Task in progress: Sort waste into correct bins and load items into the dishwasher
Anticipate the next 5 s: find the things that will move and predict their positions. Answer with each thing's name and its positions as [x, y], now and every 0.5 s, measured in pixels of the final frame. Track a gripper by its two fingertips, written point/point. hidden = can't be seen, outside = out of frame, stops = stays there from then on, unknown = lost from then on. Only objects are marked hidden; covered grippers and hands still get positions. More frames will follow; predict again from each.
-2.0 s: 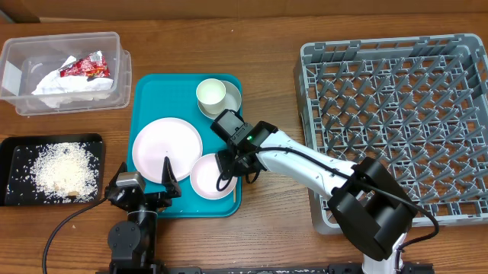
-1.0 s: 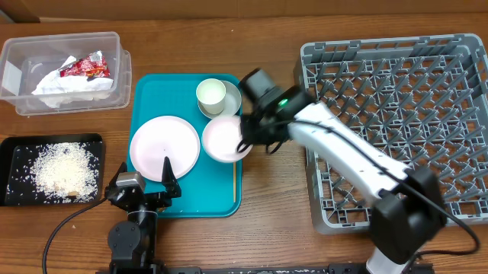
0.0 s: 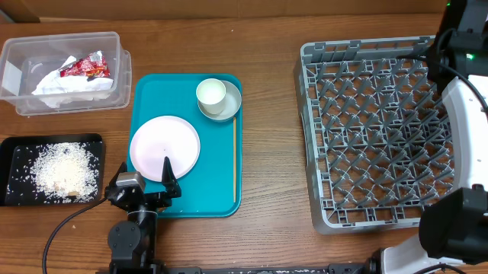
small pink bowl: hidden hidden [460, 59] [443, 66] [424, 81] [413, 90] stops
robot's right gripper: outside [484, 56]/[484, 56] [474, 67]/[474, 67] [440, 72]/[444, 71] [412, 80]/[423, 82] [407, 46]/[431, 56] [405, 65]/[425, 74] [427, 73]/[427, 73] [418, 88]/[418, 88] [309, 49]/[330, 54] [220, 104]/[248, 102]

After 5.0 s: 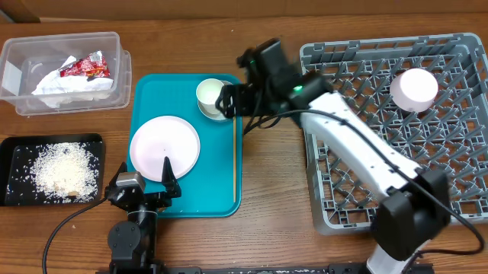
large pink plate: [165, 148] [165, 148] [165, 148] [165, 148] [164, 155] [205, 129] [267, 85] [321, 74] [368, 69] [344, 62] [338, 73]
robot's right gripper: [218, 107]/[245, 105] [202, 137]/[218, 138] [193, 150]/[208, 152] [190, 157]/[205, 161] [199, 163]/[200, 163] [213, 161]/[213, 161] [305, 97]/[305, 97] [398, 82]/[398, 82] [396, 96]/[396, 96] [374, 86]/[374, 86] [362, 96]/[364, 96]

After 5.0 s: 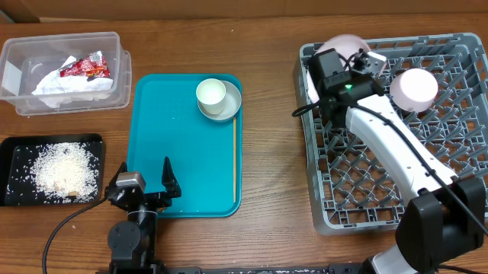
large pink plate: [339, 72] [324, 76] stops
white cup: [211, 94] [211, 94] [211, 94] [211, 94] [211, 94] [211, 95] [214, 96] [260, 67] [323, 25] hidden hidden
robot's right gripper: [363, 95]/[365, 96] [328, 81]/[339, 84] [260, 65]/[296, 71] [206, 95]/[232, 91] [207, 102]/[233, 101] [215, 92]/[237, 94] [224, 98]/[233, 99] [257, 69]/[257, 69] [448, 54]/[449, 54] [463, 110]/[463, 110] [448, 127]/[448, 127]

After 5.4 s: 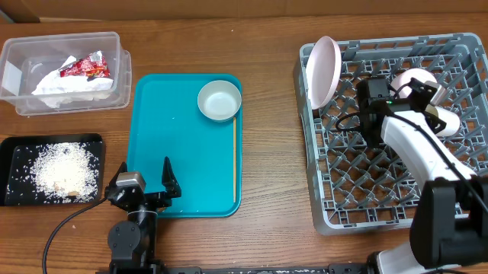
white cup: [441, 122] [434, 121] [435, 120] [433, 122] [416, 115] [409, 100] hidden [405, 99] [404, 99] hidden [392, 105]
robot's right gripper: [446, 127]/[446, 127] [436, 126]/[436, 126] [439, 127]/[439, 127] [436, 130]/[436, 130] [421, 140]/[424, 141] [413, 137]/[422, 142] [402, 79]/[424, 93] [413, 93]/[429, 104] [396, 103]/[407, 107] [404, 107]/[405, 107] [388, 103]/[388, 103]

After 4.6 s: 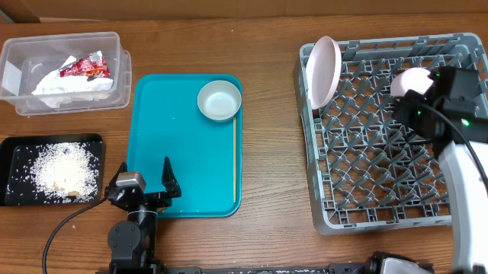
large pink plate: [323, 72] [323, 72] [323, 72] [323, 72] [323, 72] [323, 75] [323, 83] stops
white cup: hidden [392, 105] [383, 109] [387, 111] [391, 113] [394, 118] [398, 129] [399, 137] [399, 138] [401, 141] [402, 141]
robot's right gripper: [407, 109]/[407, 109] [391, 105]/[391, 105] [386, 110]/[386, 110] [395, 113]/[395, 113] [395, 116]/[395, 116] [399, 124]/[399, 124] [411, 134]/[414, 141] [438, 136]/[446, 149] [401, 126]/[401, 126] [398, 128]/[398, 128] [418, 132]/[418, 132]

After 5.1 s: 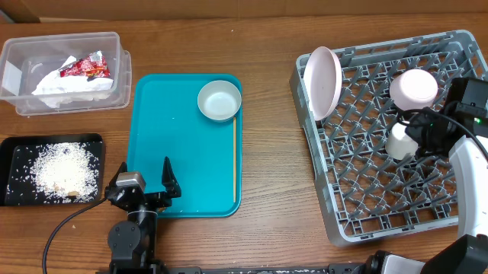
robot's right gripper: [421, 134]/[421, 134] [417, 129]/[417, 129] [420, 138]/[421, 138] [415, 117]/[415, 117] [401, 127]/[401, 127] [416, 136]/[416, 136] [425, 146]/[425, 146] [363, 117]/[380, 121] [319, 137]/[332, 136] [318, 150]/[332, 149] [318, 154]/[323, 154]

